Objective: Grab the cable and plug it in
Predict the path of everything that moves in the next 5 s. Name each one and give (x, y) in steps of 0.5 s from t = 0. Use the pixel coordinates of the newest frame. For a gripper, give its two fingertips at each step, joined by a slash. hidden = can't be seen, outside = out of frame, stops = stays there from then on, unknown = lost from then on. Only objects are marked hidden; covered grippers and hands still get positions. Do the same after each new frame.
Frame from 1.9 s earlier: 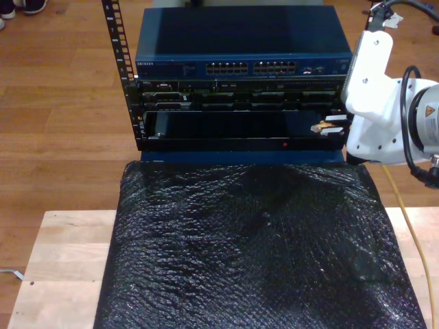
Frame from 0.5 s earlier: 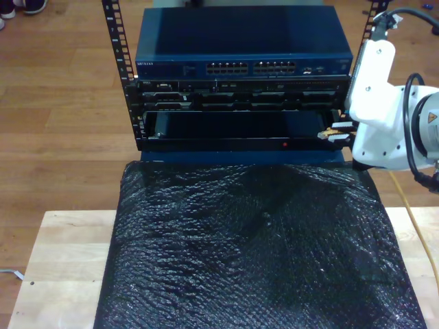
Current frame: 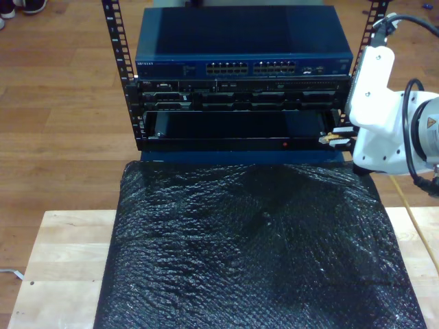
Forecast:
yellow ethernet cable: (402, 194) (395, 197) (388, 200) (381, 195) (376, 190) (371, 187) (367, 187) (363, 184) (362, 181) (361, 179) (362, 174)
robot's right gripper: (343, 145)/(345, 138) (357, 119)/(359, 113) (318, 139)/(319, 134) (313, 122)/(314, 116) (307, 118)/(307, 112) (305, 113)/(306, 107) (296, 115)/(296, 110) (293, 106)/(293, 101) (289, 93)/(289, 88) (291, 86)/(292, 81) (294, 75)/(294, 70)

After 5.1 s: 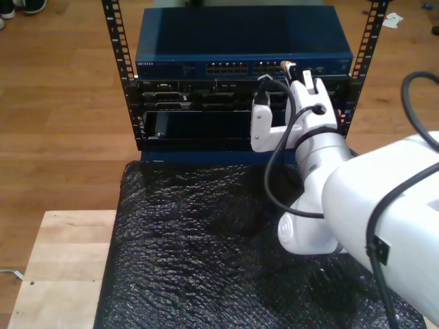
robot's right gripper: (294, 76)/(295, 71) (300, 75)/(301, 71) (303, 81)/(304, 77) (298, 78)/(299, 75) (302, 79)/(303, 75) (303, 79)/(303, 76) (302, 80)/(302, 76) stops

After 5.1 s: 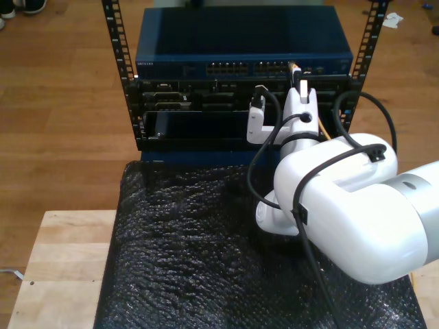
robot's right gripper: (299, 78)/(300, 75) (297, 77)/(297, 74) (299, 74)/(299, 71) (297, 72)/(297, 69) (291, 77)/(293, 65) (295, 93)/(297, 73) (318, 106)/(322, 69) (401, 139)/(399, 99) outside outside outside

